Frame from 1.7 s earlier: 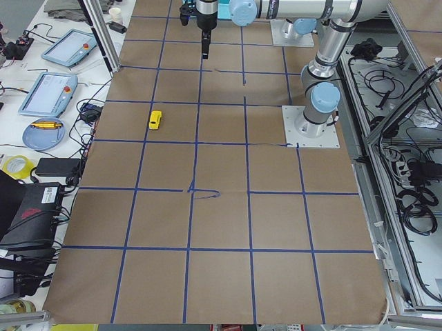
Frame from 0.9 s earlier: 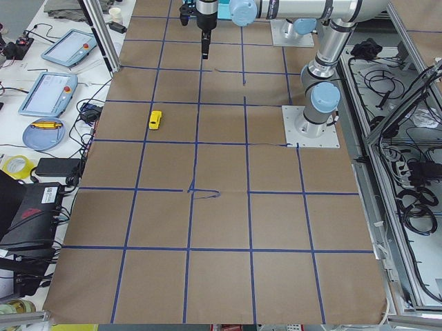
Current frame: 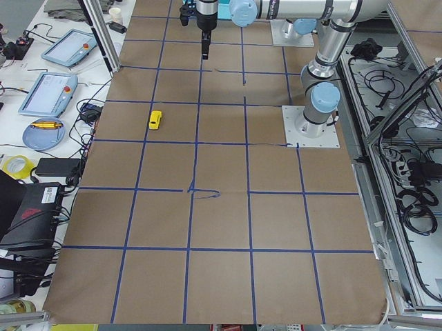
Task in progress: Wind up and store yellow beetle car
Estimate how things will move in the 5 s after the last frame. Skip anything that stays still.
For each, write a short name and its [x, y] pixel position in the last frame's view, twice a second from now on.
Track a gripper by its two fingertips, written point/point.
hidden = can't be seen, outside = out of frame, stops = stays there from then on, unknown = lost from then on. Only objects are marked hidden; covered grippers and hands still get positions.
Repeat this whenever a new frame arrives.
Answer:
robot's left gripper: [205, 59]/[207, 45] [205, 59]/[207, 45] [195, 65]/[203, 52] [171, 84]/[187, 76] [148, 100]/[167, 97] [140, 111]/[158, 110] [146, 116]/[164, 115] [148, 116]/[164, 115] [151, 117]/[161, 117] stops

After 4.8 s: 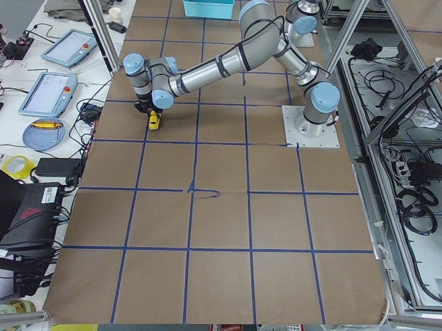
yellow beetle toy car: [155, 120] [155, 122] [155, 124] [155, 126] [155, 129] [155, 133] [155, 137] [154, 140] [154, 142] [154, 144] [161, 111]
robot's left gripper: [151, 118]/[159, 118] [152, 118]/[159, 118] [152, 119]/[160, 119] [152, 123]/[159, 123] [152, 127]/[160, 127] [152, 131]/[159, 131] [152, 135]/[159, 134] [152, 139]/[159, 139] [151, 142]/[159, 142] [150, 142]/[160, 143] [145, 141]/[163, 141]

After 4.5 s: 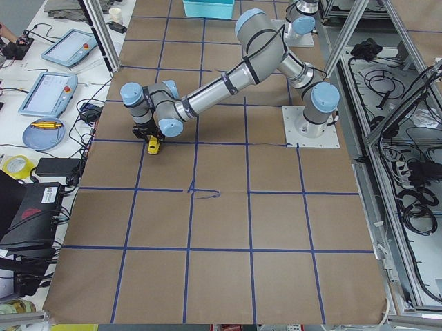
yellow beetle toy car: [154, 144] [162, 108] [170, 72] [178, 36] [180, 24] [181, 15] hidden hidden hidden hidden hidden
robot's left gripper: [149, 142]/[161, 142] [145, 141]/[163, 141] [145, 141]/[163, 141] [145, 141]/[163, 141] [145, 141]/[163, 141] [144, 140]/[163, 141] [145, 123]/[164, 119] [156, 88]/[172, 79] [175, 77]/[185, 64] [187, 71]/[192, 57] [192, 70]/[195, 55]
robot's right gripper: outside outside outside outside outside outside outside outside [197, 3]/outside [194, 9]/[182, 2] [191, 13]/[178, 7]

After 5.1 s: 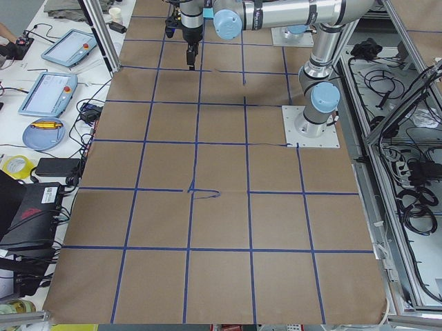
robot's right gripper: [191, 13]/[178, 8] [191, 15]/[179, 11] [191, 16]/[179, 12] [190, 18]/[178, 13] [190, 18]/[177, 14] [188, 18]/[179, 15] [185, 16]/[178, 14] [175, 8]/[168, 5] outside outside outside

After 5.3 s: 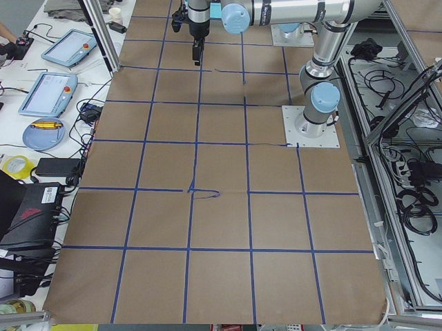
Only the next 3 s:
robot's right gripper: outside [213, 1]/[207, 0] outside outside outside outside outside

